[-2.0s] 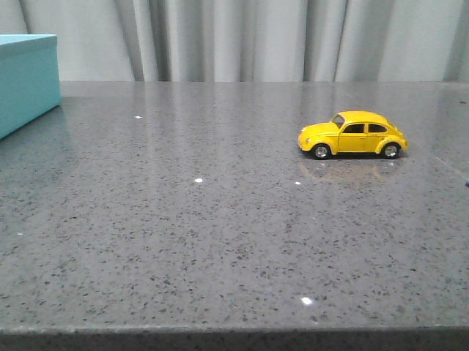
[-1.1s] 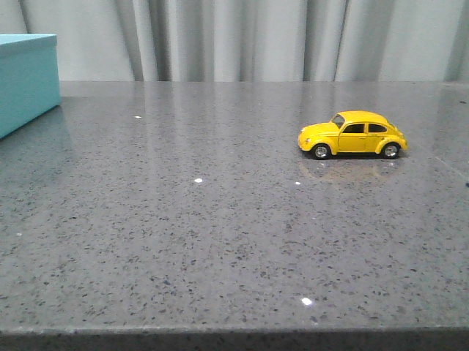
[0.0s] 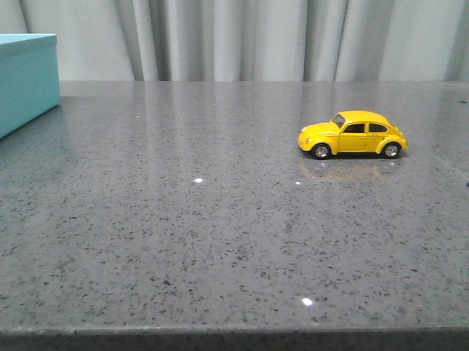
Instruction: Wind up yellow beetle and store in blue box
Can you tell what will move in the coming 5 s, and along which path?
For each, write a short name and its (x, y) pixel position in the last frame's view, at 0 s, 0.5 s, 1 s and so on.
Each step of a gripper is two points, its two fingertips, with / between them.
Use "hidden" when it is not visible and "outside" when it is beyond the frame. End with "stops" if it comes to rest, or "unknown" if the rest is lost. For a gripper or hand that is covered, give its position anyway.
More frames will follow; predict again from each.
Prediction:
yellow toy beetle car: (353, 135) (353, 135) (353, 135) (353, 135) (353, 135) (353, 135) (351, 135) (408, 133) (455, 131) (444, 131) (385, 130)
robot's right gripper: outside outside outside (369, 17)/(415, 28) (329, 73)/(373, 81) (325, 103)/(368, 109) (328, 111)/(372, 117) (384, 113)/(432, 114) (439, 111)/outside (460, 110)/outside outside

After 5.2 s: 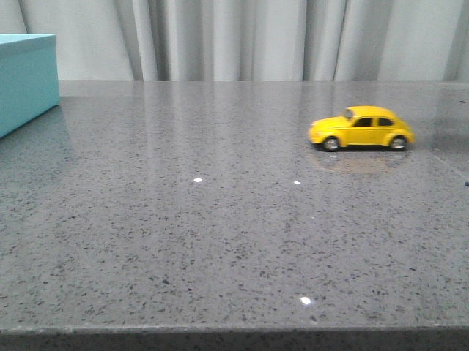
yellow toy beetle car: (361, 129) (259, 130) (216, 130) (216, 130) (216, 130) (216, 130) (216, 130) (218, 126) (212, 56) hidden hidden
robot's left gripper: outside outside outside outside outside (211, 54)/(219, 71) (215, 93)/(222, 111) (216, 94)/(222, 108) (213, 20)/(223, 30) outside outside

